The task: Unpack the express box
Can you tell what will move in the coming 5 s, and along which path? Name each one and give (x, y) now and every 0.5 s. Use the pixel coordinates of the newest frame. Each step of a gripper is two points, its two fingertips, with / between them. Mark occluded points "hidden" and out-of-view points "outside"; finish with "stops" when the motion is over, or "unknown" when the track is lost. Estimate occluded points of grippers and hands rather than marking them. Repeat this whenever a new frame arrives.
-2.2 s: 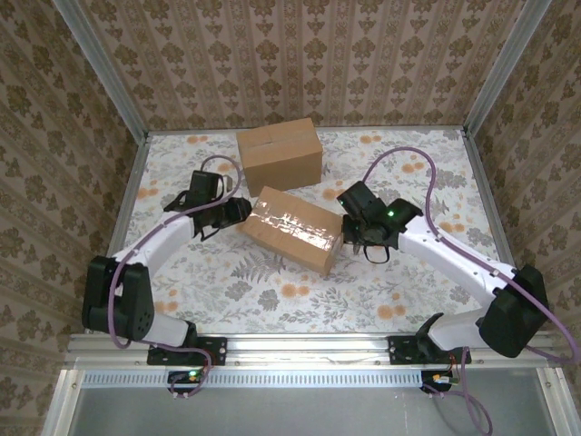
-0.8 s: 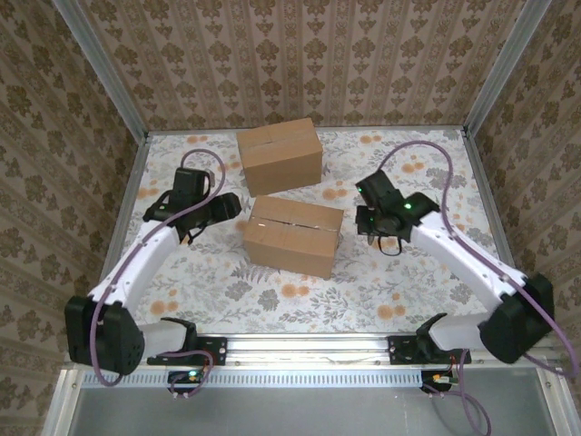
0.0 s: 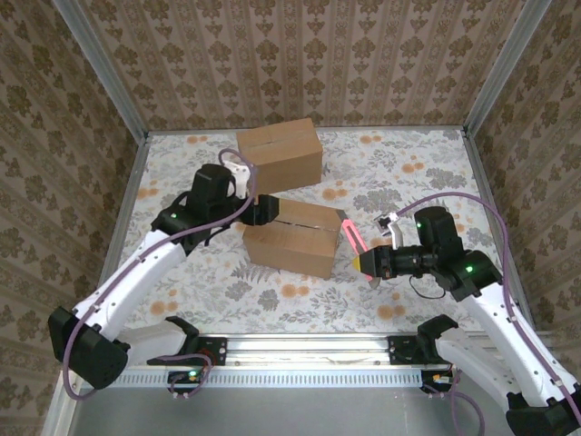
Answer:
robot's right gripper: (353, 263)/(356, 262) (354, 263)/(358, 264) (357, 270)/(360, 270) (358, 272)/(362, 273) (355, 269)/(358, 271) (351, 267)/(354, 268) (350, 266)/(353, 267) (350, 264)/(354, 266) (351, 265)/(354, 266) (348, 266)/(351, 268) (347, 270)/(350, 271)

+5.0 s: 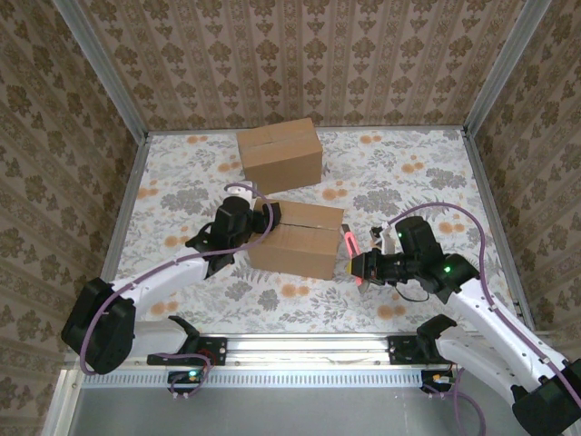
pink utility knife: (355, 260) (353, 260) (351, 263) (350, 268) (350, 273) (350, 277) (356, 280) (362, 276) (356, 268) (348, 255) (336, 223)
robot's left gripper: (252, 208)/(275, 208) (254, 206)/(277, 206) (255, 206)/(277, 206) (255, 206)/(277, 206) (256, 205)/(278, 205) (256, 205)/(278, 205) (257, 203)/(280, 204) (255, 190)/(284, 196) (267, 169)/(289, 177) (266, 182)/(287, 191) (235, 200)/(258, 207)
robot's right gripper: (347, 270)/(350, 271) (344, 271)/(348, 272) (342, 275)/(345, 276) (340, 280)/(344, 282) (340, 284)/(343, 286) (339, 289)/(343, 291) (346, 296)/(350, 297) (357, 288)/(362, 288) (351, 280)/(357, 280) (340, 266)/(346, 268) (338, 233)/(344, 234)

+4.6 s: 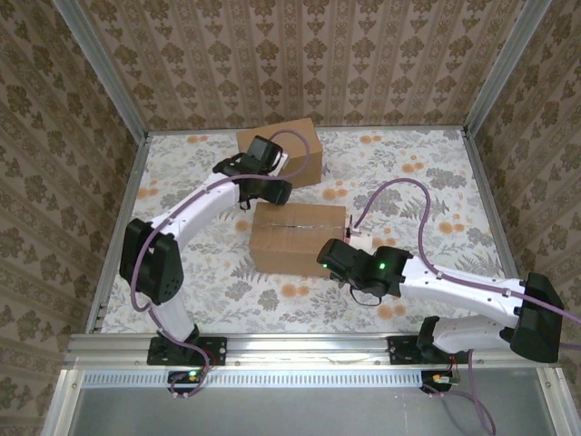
taped brown cardboard box: (298, 239) (286, 241) (289, 245) (296, 243) (300, 245) stops
pink utility knife: (346, 252) (334, 216) (310, 192) (292, 181) (299, 180) (341, 183) (370, 217) (372, 225) (372, 226) (371, 229) (367, 236)
robot's left gripper: (262, 184)/(283, 193) (230, 205)/(253, 212) (218, 234)/(244, 239) (228, 248)/(254, 254) (235, 247)/(264, 253) (244, 246)/(273, 254) (238, 209)/(271, 217) (253, 195)/(284, 203) (254, 204)/(284, 212) (253, 212)/(284, 218) (250, 216)/(281, 220)
robot's right gripper: (339, 262)/(345, 263) (334, 226)/(339, 227) (303, 203)/(308, 203) (288, 194)/(293, 194) (295, 192)/(300, 192) (340, 190)/(345, 190) (364, 230)/(369, 231) (365, 237)/(370, 238) (364, 237)/(370, 238) (362, 238)/(367, 239) (357, 248)/(362, 249)

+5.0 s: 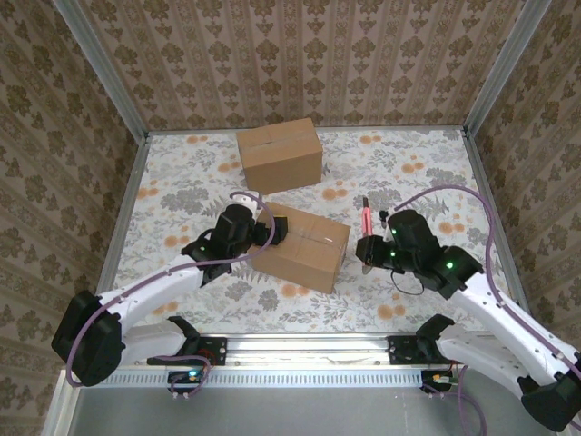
pink utility knife: (367, 236) (366, 250) (365, 263) (363, 271) (360, 274) (360, 274) (360, 273) (359, 272) (359, 274) stops
robot's right gripper: (357, 247)/(362, 249) (360, 273)/(364, 274) (353, 271)/(357, 273) (353, 283)/(356, 285) (350, 285)/(353, 286) (351, 285)/(353, 286) (351, 285)/(354, 286) (349, 283)/(352, 285) (350, 285)/(353, 287) (349, 286)/(352, 288) (344, 287)/(347, 289)

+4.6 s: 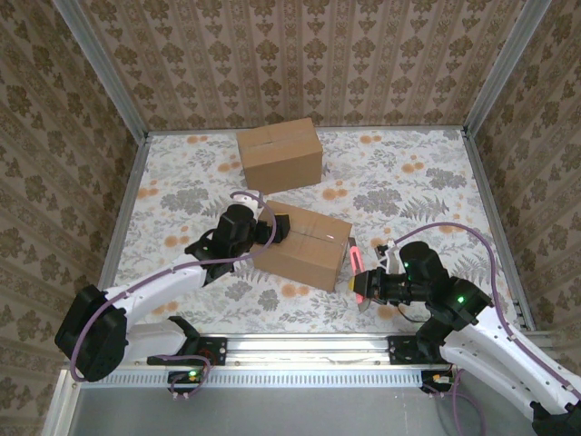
pink utility knife: (358, 274) (355, 276) (352, 278) (350, 280) (348, 286) (346, 292) (351, 296) (371, 284) (384, 257) (375, 242) (376, 244)
robot's left gripper: (253, 216)/(283, 219) (254, 215)/(285, 218) (254, 215)/(285, 217) (254, 215)/(285, 218) (254, 215)/(285, 218) (255, 215)/(285, 218) (254, 214)/(285, 217) (255, 213)/(285, 216) (254, 209)/(285, 213) (248, 205)/(280, 211) (245, 200)/(276, 206)
robot's right gripper: (348, 286)/(352, 288) (343, 288)/(346, 289) (341, 288)/(345, 290) (339, 293)/(342, 295) (336, 301)/(340, 303) (335, 307)/(338, 308) (335, 312)/(338, 313) (364, 298)/(368, 299) (367, 267)/(371, 270) (366, 251)/(369, 253) (369, 253)/(372, 255)

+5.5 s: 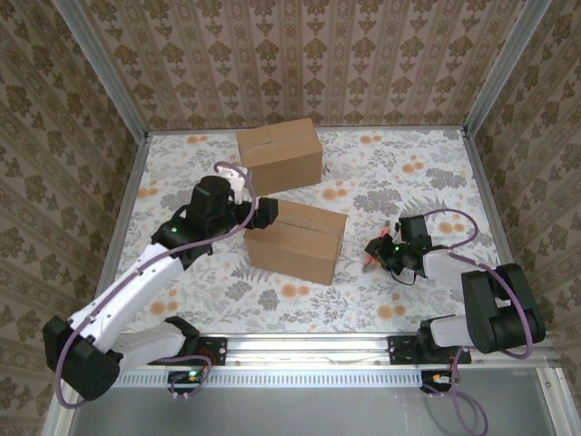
robot's left gripper: (241, 195)/(273, 202) (229, 242)/(249, 244) (247, 277)/(247, 277) (265, 247)/(265, 247) (256, 236)/(257, 235) (231, 248)/(256, 237) (258, 243)/(279, 234) (261, 239)/(282, 229) stops
robot's right gripper: (368, 250)/(373, 256) (364, 237)/(384, 257) (351, 187)/(375, 194) (312, 201)/(335, 205) (308, 220)/(331, 225) (311, 222)/(335, 229) (308, 225)/(330, 234) (305, 230)/(328, 238) (305, 230)/(327, 239) (306, 232)/(332, 237) (294, 230)/(325, 217)

